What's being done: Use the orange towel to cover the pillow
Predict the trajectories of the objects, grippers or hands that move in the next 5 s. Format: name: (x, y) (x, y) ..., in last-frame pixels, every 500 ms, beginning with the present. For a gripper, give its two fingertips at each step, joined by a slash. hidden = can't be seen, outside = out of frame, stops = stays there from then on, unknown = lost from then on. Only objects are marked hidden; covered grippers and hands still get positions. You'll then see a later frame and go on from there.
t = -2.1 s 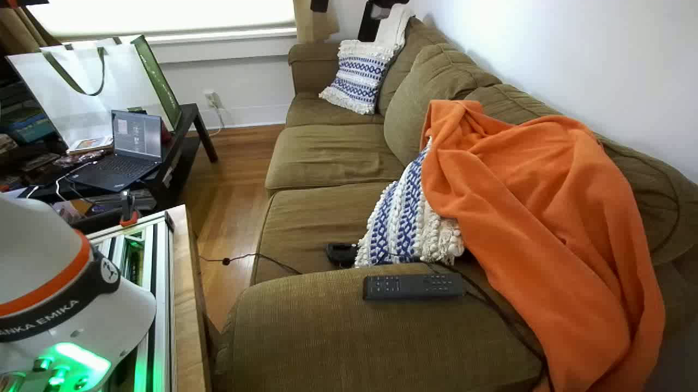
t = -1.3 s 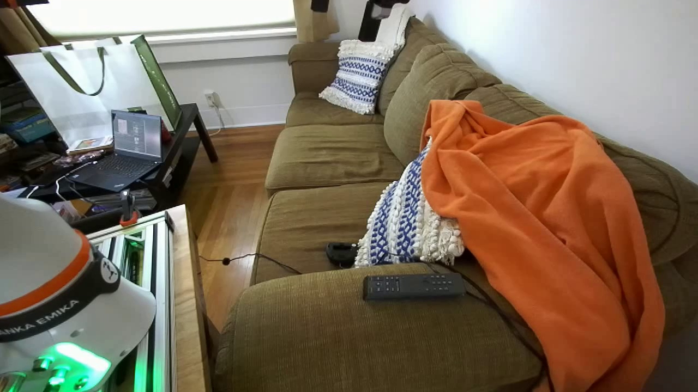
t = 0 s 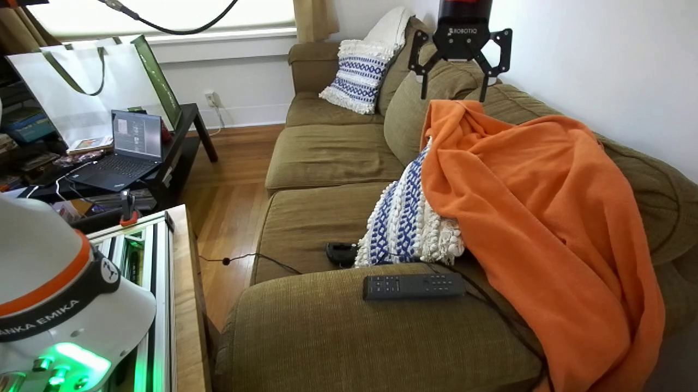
orange towel: (552, 226) (552, 226) (552, 226) (552, 226) (552, 226) (552, 226) (552, 226) (552, 226) (552, 226) (551, 226) (536, 224)
gripper: (480, 101)/(427, 99) (492, 113)/(440, 111) (473, 131)/(429, 131) (485, 144)/(446, 147) (507, 147)/(473, 151) (497, 154)/(467, 157) (486, 161)/(460, 164) (485, 164)/(464, 167) (476, 166)/(472, 166) (467, 167)/(465, 167) (411, 155)/(409, 154)

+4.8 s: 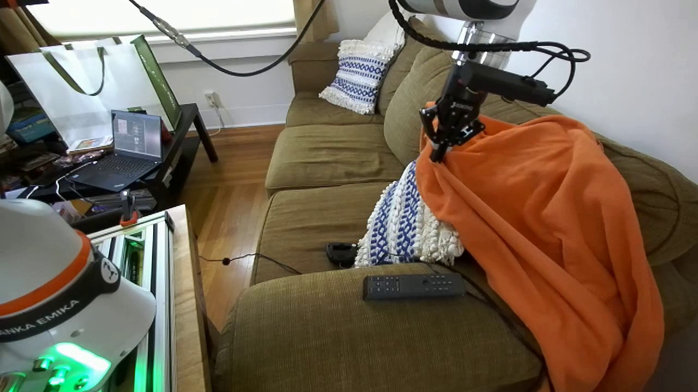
orange towel: (549, 226) (518, 219) (506, 221) (499, 222) stops
gripper: (436, 162)/(434, 161) (376, 150)/(374, 149) (353, 155)/(344, 150) (392, 128)/(361, 121) (440, 98)/(405, 105) (457, 84)/(425, 96) (458, 82)/(426, 95) (456, 97)/(429, 111) (450, 103)/(431, 119) (457, 101)/(446, 115) (460, 109)/(456, 114)

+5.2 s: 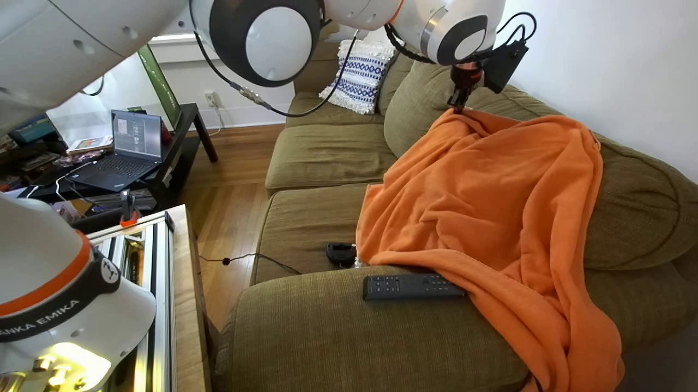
gripper: (459, 111)/(458, 114) (458, 107)/(457, 108) (455, 82)/(455, 83) (473, 66)/(472, 67) (493, 40)/(492, 41) (502, 25)/(493, 38) (531, 30)/(511, 64) (521, 72)/(494, 98) (484, 79)/(455, 95) (502, 54)/(466, 63) (564, 77)/(518, 80)

